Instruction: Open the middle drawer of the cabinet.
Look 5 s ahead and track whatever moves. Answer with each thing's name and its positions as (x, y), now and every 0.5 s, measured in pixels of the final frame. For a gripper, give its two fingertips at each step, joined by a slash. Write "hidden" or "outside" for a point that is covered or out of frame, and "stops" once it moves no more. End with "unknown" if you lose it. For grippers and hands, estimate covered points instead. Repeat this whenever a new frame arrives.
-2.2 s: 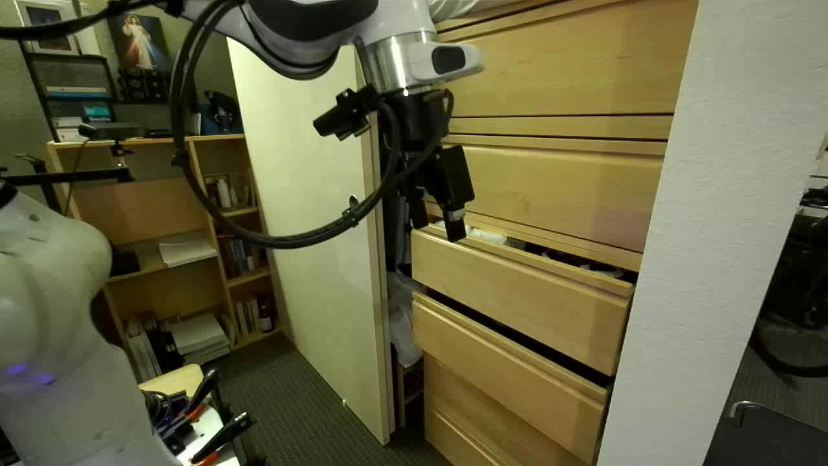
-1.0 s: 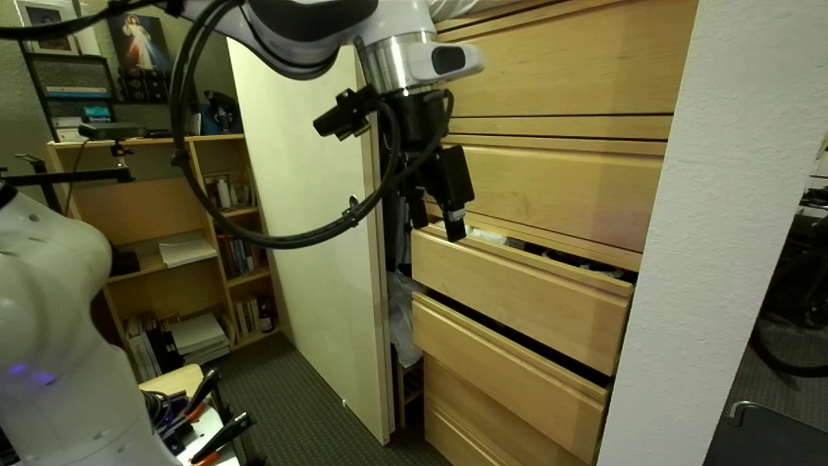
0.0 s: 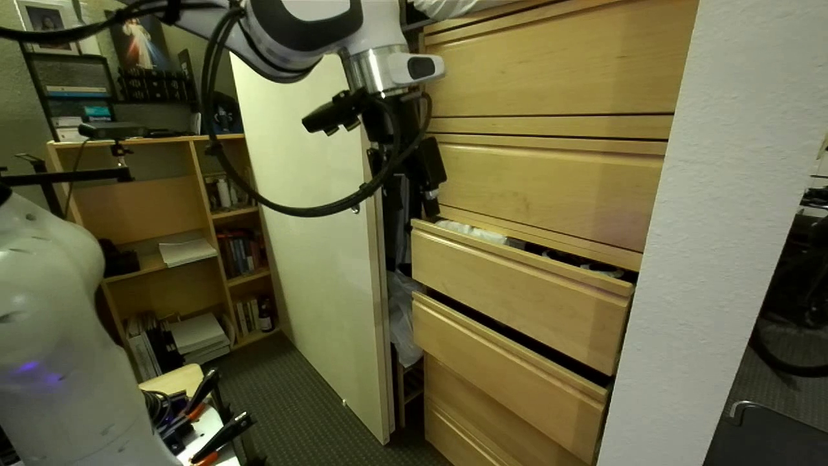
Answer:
gripper: (432, 216)/(400, 212) (425, 209)/(392, 208) (436, 205)/(404, 206) (452, 206)/(421, 207) (470, 203)/(438, 205) (489, 198)/(456, 202) (505, 194)/(471, 204) (505, 195)/(471, 205) (503, 203)/(469, 212) (504, 220)/(471, 228) (508, 229)/(475, 238)

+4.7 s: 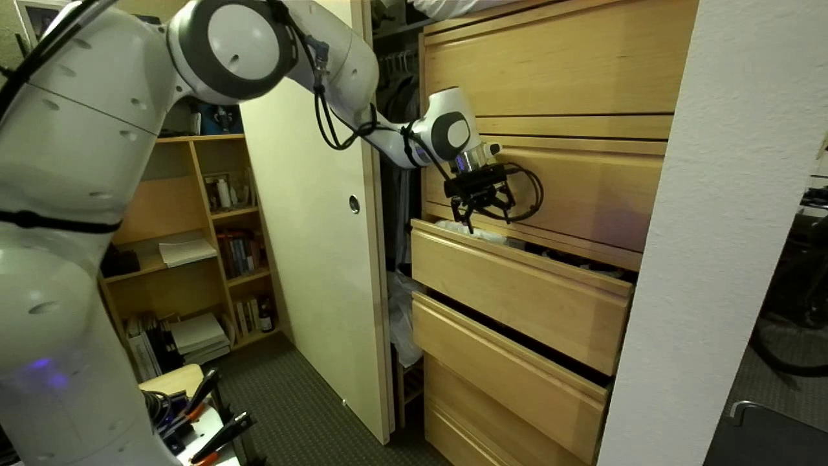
gripper: (507, 224)/(474, 233) (508, 230)/(475, 239) (514, 240)/(481, 250) (517, 249)/(483, 258) (517, 249)/(484, 259) (518, 249)/(487, 262) (519, 251)/(490, 267) (501, 257)/(478, 275) (506, 259)/(482, 277) (527, 257)/(497, 274) (531, 256)/(498, 274)

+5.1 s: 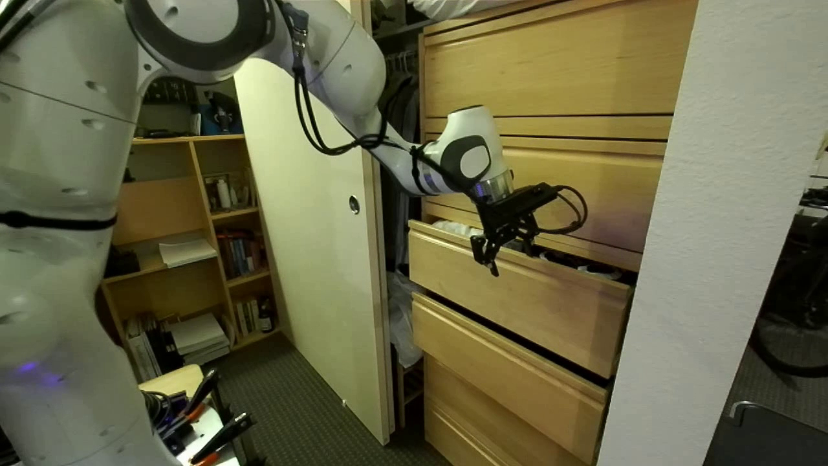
light wooden drawer: (517, 293) (517, 293) (517, 293) (517, 293) (517, 293) (517, 293) (516, 295) (513, 298) (508, 300) (505, 304) (501, 309)
gripper: (529, 257)/(497, 274) (525, 256)/(493, 273) (516, 238)/(486, 256) (504, 238)/(476, 255) (506, 248)/(479, 265) (518, 255)/(490, 273) (522, 261)/(492, 279) (516, 261)/(485, 279) (514, 270)/(483, 287) (517, 280)/(485, 299) (524, 287)/(490, 307)

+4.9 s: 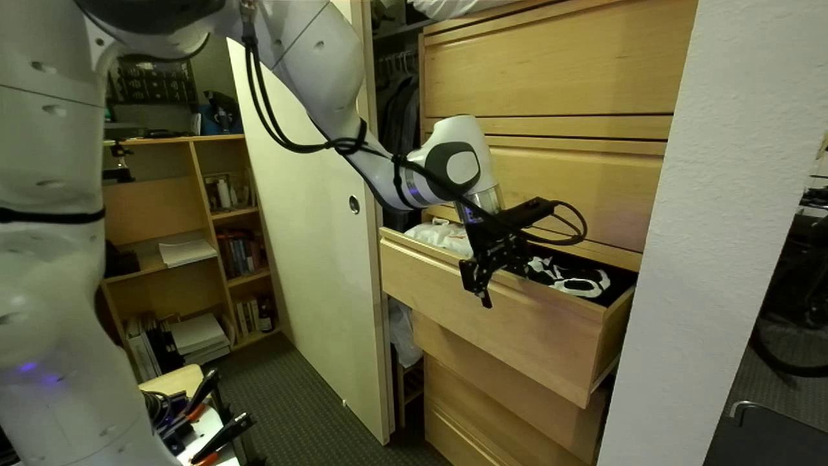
light wooden drawer: (502, 308) (498, 312) (494, 316) (490, 322) (486, 328) (480, 335) (476, 341) stops
gripper: (523, 287)/(489, 306) (528, 289)/(495, 313) (517, 294)/(486, 321) (499, 300)/(467, 326) (490, 309)/(458, 337) (490, 324)/(458, 357) (491, 337)/(458, 373) (488, 342)/(456, 381) (485, 345)/(455, 385) (481, 343)/(447, 381) (476, 291)/(435, 314)

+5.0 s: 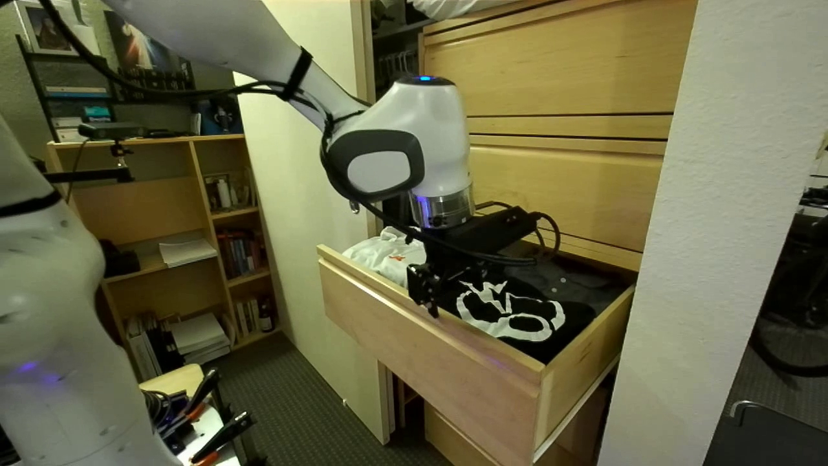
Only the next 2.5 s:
gripper: (476, 291)/(435, 314) (513, 239)/(467, 258) (550, 238)/(497, 254) (562, 248)/(506, 259) (549, 243)/(493, 252) (519, 232)/(463, 241)

